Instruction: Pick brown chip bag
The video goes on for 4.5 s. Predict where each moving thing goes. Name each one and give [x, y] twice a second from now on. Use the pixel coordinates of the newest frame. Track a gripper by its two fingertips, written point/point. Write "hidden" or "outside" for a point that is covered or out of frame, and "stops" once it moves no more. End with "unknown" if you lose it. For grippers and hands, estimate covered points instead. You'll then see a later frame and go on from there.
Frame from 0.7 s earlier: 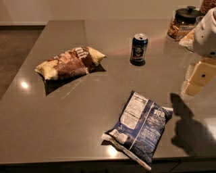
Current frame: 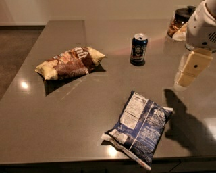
brown chip bag: [70, 64] [70, 64] [70, 64] [70, 64] [70, 64] [70, 64] [71, 63] [74, 60] [77, 53] [79, 44]
robot gripper: [179, 89]/[177, 81] [150, 75]/[149, 67] [122, 60]/[121, 54] [102, 63]/[103, 55] [93, 68]/[95, 58] [94, 70]/[96, 61] [96, 66]/[98, 60] [99, 59]/[100, 57] [100, 46]/[100, 44] [99, 30]/[100, 28]

